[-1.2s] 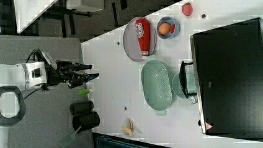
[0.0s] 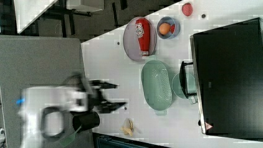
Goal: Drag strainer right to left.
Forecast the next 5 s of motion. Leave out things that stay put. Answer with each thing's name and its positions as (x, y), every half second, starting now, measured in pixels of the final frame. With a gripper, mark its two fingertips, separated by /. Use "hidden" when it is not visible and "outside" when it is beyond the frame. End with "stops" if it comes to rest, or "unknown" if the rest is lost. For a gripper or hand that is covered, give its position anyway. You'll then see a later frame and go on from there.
green oval strainer: (157, 85) (157, 85) (155, 87) (153, 89) (150, 92) (137, 94) (128, 94) (123, 94) (118, 95) (114, 96) (112, 95)
black robot gripper: (118, 86)/(126, 103) (142, 81)/(146, 98) (148, 81)/(151, 98) (147, 82)/(149, 99) (147, 84)/(148, 100) (136, 86)/(137, 101) (127, 86)/(128, 101) (120, 86)/(121, 100) (116, 87)/(117, 101) (112, 88)/(113, 102) (109, 89)/(111, 102)

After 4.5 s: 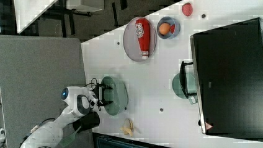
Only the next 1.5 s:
green oval strainer: (114, 96) (112, 95) (109, 95) (108, 94)
black robot gripper: (113, 88)/(113, 102) (109, 89)/(111, 102) (106, 90)/(108, 103) (80, 70)/(88, 84)

